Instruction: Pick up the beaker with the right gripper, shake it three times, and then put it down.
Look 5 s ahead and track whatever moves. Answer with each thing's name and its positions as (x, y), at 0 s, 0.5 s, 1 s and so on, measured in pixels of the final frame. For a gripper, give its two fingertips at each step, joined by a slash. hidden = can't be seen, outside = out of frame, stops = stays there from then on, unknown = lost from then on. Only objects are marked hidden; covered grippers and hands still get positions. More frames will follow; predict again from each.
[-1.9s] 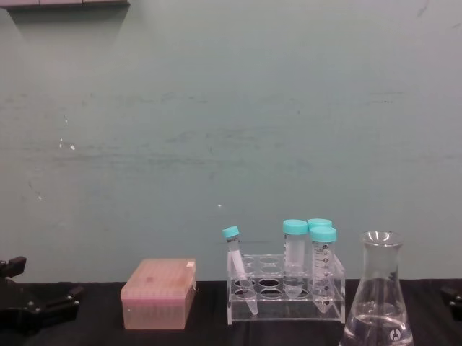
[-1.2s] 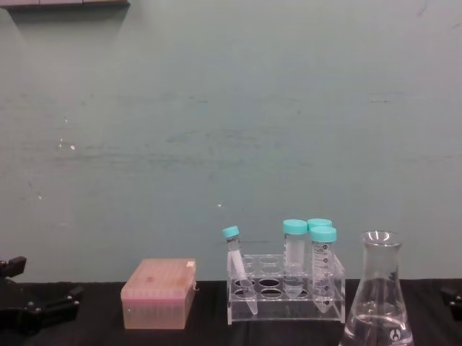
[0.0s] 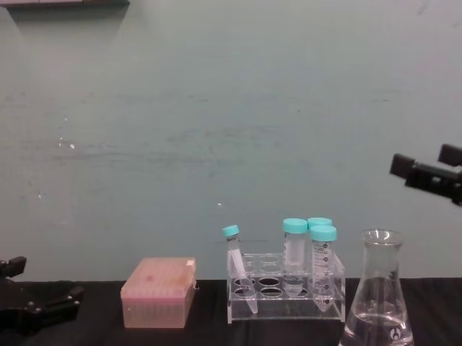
robot's right gripper: (393, 176)/(439, 165) (375, 213)/(421, 194) (373, 242)/(420, 221) (372, 270)/(419, 249) (367, 280)/(415, 261) (357, 283)/(405, 266) (350, 281)/(398, 267) (346, 286)/(395, 274) (345, 286)/(393, 274) (351, 284)/(386, 275) (358, 282)/(380, 276)

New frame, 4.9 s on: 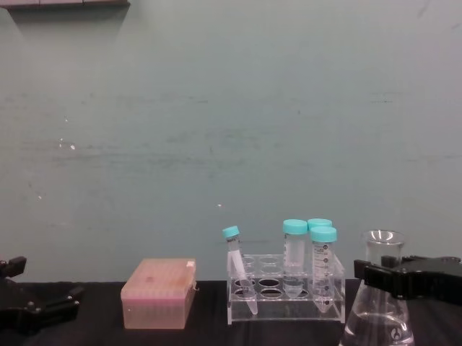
glass conical flask with clear liquid: (380, 302) (382, 293) (385, 281) (379, 280) (370, 270) (370, 268) (382, 258) (397, 246) (399, 250) (393, 266) (391, 272)
robot's right gripper: (358, 282)/(380, 276) (358, 282)/(380, 275) (363, 245)/(385, 239) (361, 247)/(383, 246) (375, 225)/(391, 242) (388, 221)/(399, 245) (383, 211)/(405, 205) (369, 246)/(381, 217) (364, 232)/(381, 211) (366, 240)/(386, 232) (367, 242)/(388, 235)

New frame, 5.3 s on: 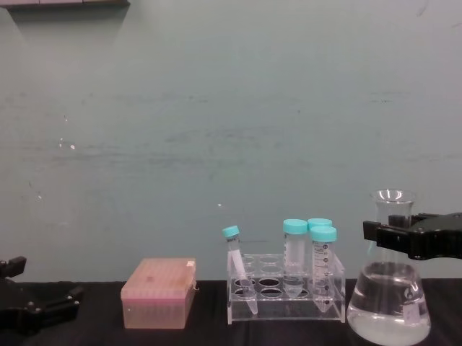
glass conical flask with clear liquid: (391, 271) (391, 272) (368, 262) (345, 252) (369, 254) (393, 254) (418, 255) (394, 261) (391, 269) (384, 267) (369, 264)
robot's right gripper: (367, 242)/(388, 234) (367, 242)/(388, 235) (361, 226)/(378, 237) (362, 204)/(370, 229) (372, 236)/(391, 227) (393, 252)/(403, 224) (386, 245)/(400, 221) (366, 234)/(386, 226) (366, 239)/(386, 231) (366, 238)/(386, 231) (360, 221)/(378, 227)

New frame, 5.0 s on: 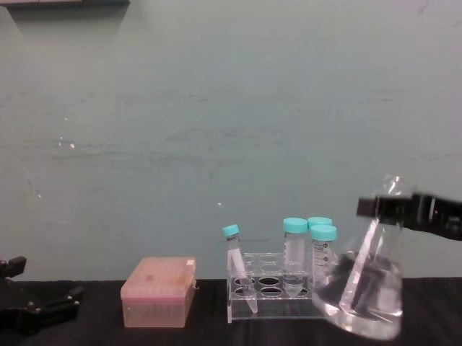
glass conical flask with clear liquid: (369, 264) (353, 232) (391, 234) (409, 237) (404, 244) (398, 252) (398, 255) (398, 255) (398, 260) (396, 268) (387, 283)
robot's right gripper: (360, 221)/(378, 227) (371, 185)/(379, 211) (377, 201)/(395, 204) (397, 221)/(411, 195) (389, 218)/(405, 197) (375, 219)/(394, 212) (375, 224)/(395, 217) (375, 224)/(395, 216) (385, 233)/(404, 227) (370, 237)/(389, 231) (362, 254)/(381, 248)

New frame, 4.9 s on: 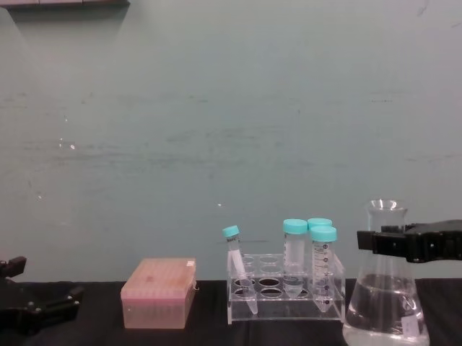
glass conical flask with clear liquid: (386, 281) (389, 289) (390, 291) (387, 294) (386, 296) (383, 297) (380, 299) (381, 302) (381, 306) stops
robot's right gripper: (361, 251)/(381, 245) (364, 260)/(383, 253) (365, 262)/(384, 255) (363, 268)/(382, 261) (364, 270)/(383, 263) (359, 270)/(378, 263) (357, 275)/(376, 268) (357, 274)/(376, 267) (348, 277)/(384, 264) (345, 268)/(386, 252) (394, 167)/(444, 161)

